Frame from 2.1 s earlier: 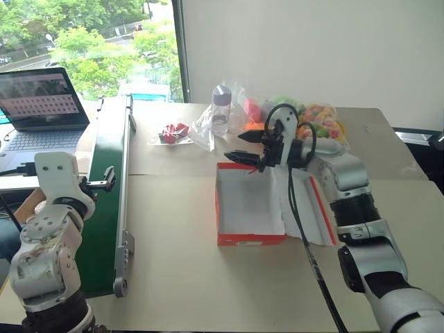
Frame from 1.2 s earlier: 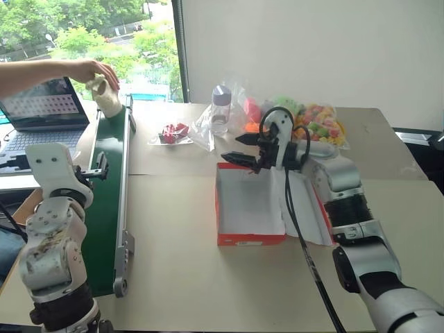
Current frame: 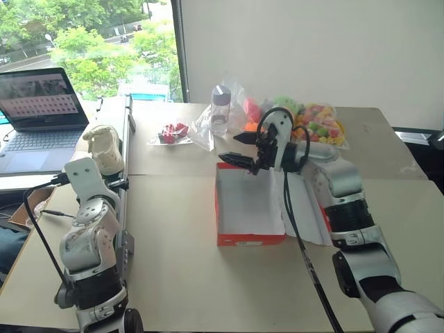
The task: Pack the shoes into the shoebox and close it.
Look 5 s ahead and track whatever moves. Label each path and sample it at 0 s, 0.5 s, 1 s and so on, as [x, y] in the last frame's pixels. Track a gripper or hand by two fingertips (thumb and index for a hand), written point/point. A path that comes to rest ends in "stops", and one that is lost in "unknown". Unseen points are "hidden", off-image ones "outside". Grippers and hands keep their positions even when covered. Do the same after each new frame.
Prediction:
cream perforated shoe: [105, 150] [104, 169] [141, 144] [188, 113] [215, 94] [233, 91] [242, 90] [241, 101] [240, 138] [252, 168] [263, 198]
left gripper: [78, 170]/[123, 168] [88, 178]/[126, 176] [138, 159]/[154, 159] [181, 132]/[196, 133] [210, 119]/[223, 119] [231, 119]/[244, 120] [237, 119]/[254, 122] [219, 126]/[249, 131] [199, 139]/[223, 157] [204, 139]/[227, 157] [208, 139]/[231, 157]
right gripper: [218, 155]/[232, 137] [220, 155]/[235, 137] [229, 115]/[239, 108] [239, 64]/[243, 72] [249, 62]/[253, 72] [253, 65]/[256, 75] [255, 69]/[257, 76] [253, 80]/[256, 84] [246, 115]/[251, 112] [252, 146]/[256, 141] [257, 177]/[261, 170]

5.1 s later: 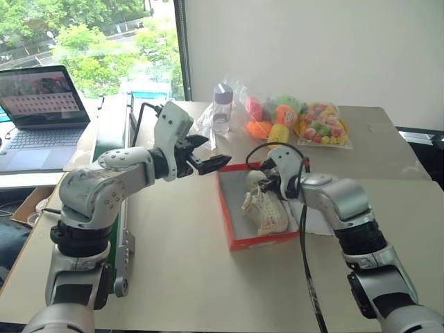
cream perforated shoe: hidden hidden hidden [107, 90] [112, 104] [108, 125] [104, 147] [104, 168] [104, 182] [113, 151] [175, 102]
left gripper: [209, 139]/[232, 157] [204, 136]/[227, 154] [146, 149]/[181, 161] [75, 166]/[125, 169] [49, 173]/[102, 172] [59, 167]/[108, 166] [69, 161]/[114, 159] [79, 164]/[114, 162] [89, 170]/[108, 169] [94, 142]/[113, 140] [158, 91]/[173, 90]
right gripper: [258, 183]/[262, 176] [252, 175]/[259, 162] [229, 159]/[239, 142] [203, 141]/[215, 122] [193, 144]/[207, 123] [193, 153]/[206, 131] [192, 161]/[206, 139] [194, 164]/[208, 142] [199, 163]/[213, 142] [203, 137]/[215, 125] [218, 66]/[227, 84]
human hand: outside outside outside [92, 83]/[102, 71] [101, 90]/[112, 75] outside outside outside outside outside outside

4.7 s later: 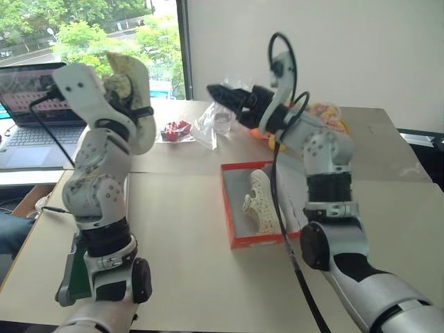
cream perforated shoe: [264, 204] [264, 203] [264, 203] [264, 203] [264, 203] [264, 203] [264, 203] [264, 203] [266, 203] [270, 203] [274, 204]
cream perforated shoe: [131, 103] [204, 101] [223, 100] [231, 99] [228, 106] [241, 137] [246, 182] [244, 194] [244, 196] [246, 200] [252, 203]
left gripper: [109, 94]/[126, 92] [191, 89]/[205, 89] [212, 87]/[225, 87] [220, 85]/[234, 85] [212, 101]/[235, 101] [197, 125]/[218, 130] [190, 126]/[209, 132] [186, 121]/[205, 126] [183, 119]/[203, 124] [181, 119]/[200, 123] [177, 116]/[197, 121]
right gripper: [207, 87]/[214, 92] [226, 52]/[236, 78] [224, 55]/[234, 81] [227, 62]/[232, 74] [229, 73]/[233, 80] [236, 109]/[242, 108] [242, 156]/[248, 155] [238, 170]/[244, 168] [237, 174]/[243, 171] [237, 181]/[243, 178] [240, 189]/[245, 184]

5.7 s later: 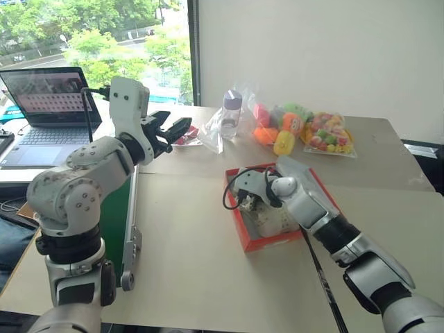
cream perforated shoe: [260, 207] [254, 208] [251, 207] [248, 207] [249, 206] [250, 205] [250, 205] [248, 205] [245, 204] [243, 203] hidden
red shoebox with hinged lid: [281, 204] [278, 205] [277, 205] [277, 203] [279, 203] [280, 202] [281, 201] [282, 199] [280, 192] [261, 198] [260, 204]
left gripper: [171, 112]/[191, 119] [177, 112]/[197, 119] [187, 113]/[207, 121] [203, 121]/[221, 131] [222, 167]/[230, 185] [220, 167]/[226, 187] [211, 161]/[217, 185] [205, 157]/[214, 187] [196, 150]/[208, 178] [181, 142]/[198, 167] [175, 151]/[193, 176]
right gripper: [244, 200]/[248, 192] [239, 197]/[246, 187] [236, 191]/[245, 179] [250, 169]/[261, 164] [320, 170]/[328, 166] [335, 238]/[341, 237] [322, 240]/[328, 238] [318, 219]/[325, 217] [347, 178]/[352, 178] [291, 170]/[295, 172] [264, 191]/[270, 189]

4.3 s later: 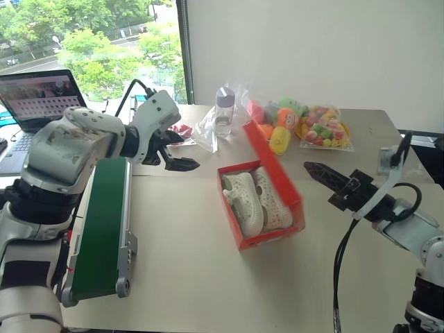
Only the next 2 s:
red shoebox with hinged lid: [262, 195] [261, 203] stops
left gripper: [185, 140]/[200, 165] [177, 146]/[195, 170] [174, 157]/[192, 181] [181, 157]/[198, 183] [189, 161]/[205, 189]
right gripper: [304, 164]/[307, 168] [271, 179]/[277, 178] [257, 200]/[263, 196] [261, 184]/[267, 173] [276, 187]/[283, 160]

